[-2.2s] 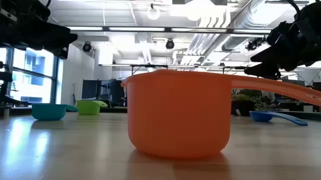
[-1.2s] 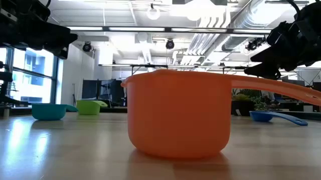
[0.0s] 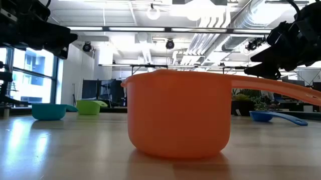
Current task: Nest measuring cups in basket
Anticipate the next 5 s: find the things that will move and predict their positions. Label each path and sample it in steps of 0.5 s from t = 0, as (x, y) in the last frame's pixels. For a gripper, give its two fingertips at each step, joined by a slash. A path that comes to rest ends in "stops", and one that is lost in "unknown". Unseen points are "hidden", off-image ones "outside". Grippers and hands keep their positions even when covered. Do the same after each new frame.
green measuring cup: (90, 107) (90, 107) (90, 107) (90, 107) (90, 107) (90, 107) (90, 107) (90, 107) (90, 107) (90, 107) (91, 98)
robot's left gripper: (76, 37)/(70, 32) (77, 38)/(71, 33) (85, 35)/(82, 30) (91, 40)/(92, 38) (81, 62)/(82, 62) (81, 78)/(81, 79) (82, 87)/(78, 87) (86, 94)/(80, 95) (88, 104)/(83, 105) (87, 106)/(86, 107) (84, 104)/(84, 104)

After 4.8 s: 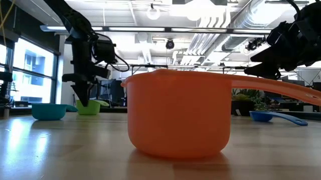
green measuring cup: (90, 107) (92, 84) (93, 61) (87, 38) (92, 23) (115, 21) (141, 23) (159, 16) (171, 22) (180, 35) (188, 48)
robot's left gripper: (87, 106)/(87, 106) (86, 88)/(86, 88) (94, 55)/(93, 54) (84, 30)/(84, 29) (80, 10)/(80, 9) outside (148, 2)/(148, 1) outside outside (189, 18)/(190, 16) (190, 42)/(191, 40)

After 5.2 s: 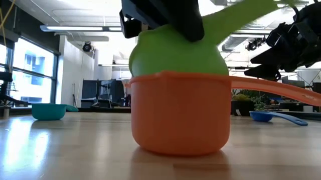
green measuring cup: (192, 53) (193, 87) (191, 96) stops
robot's left gripper: (190, 45)/(193, 40) (188, 49)/(193, 39) outside outside outside outside (152, 19)/(153, 16) outside outside outside outside
robot's right gripper: (250, 63)/(244, 74) (250, 63)/(244, 74) (250, 63)/(244, 74) (250, 63)/(244, 74) (250, 63)/(244, 74) (250, 63)/(244, 74) (248, 60)/(243, 72) (249, 6)/(240, 28) outside outside outside

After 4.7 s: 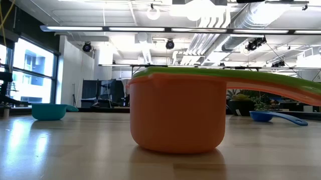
robot's right gripper: outside outside outside outside/(312, 12) outside (252, 39)/(307, 93) (247, 54)/(300, 97) outside/(283, 55) outside/(240, 54) outside/(151, 33) (147, 12)/(160, 36)

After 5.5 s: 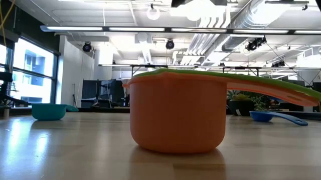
robot's right gripper: outside/(174, 5) outside outside outside outside outside outside outside outside outside outside

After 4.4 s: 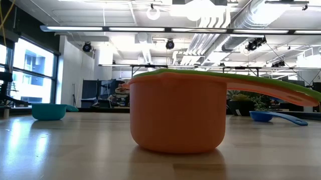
dark purple measuring cup: hidden hidden hidden hidden hidden hidden hidden (259, 24) (213, 15) (199, 17) (205, 37)
robot's right gripper: outside outside outside outside outside outside outside (268, 19)/(268, 19) outside outside (215, 22)/(214, 22)

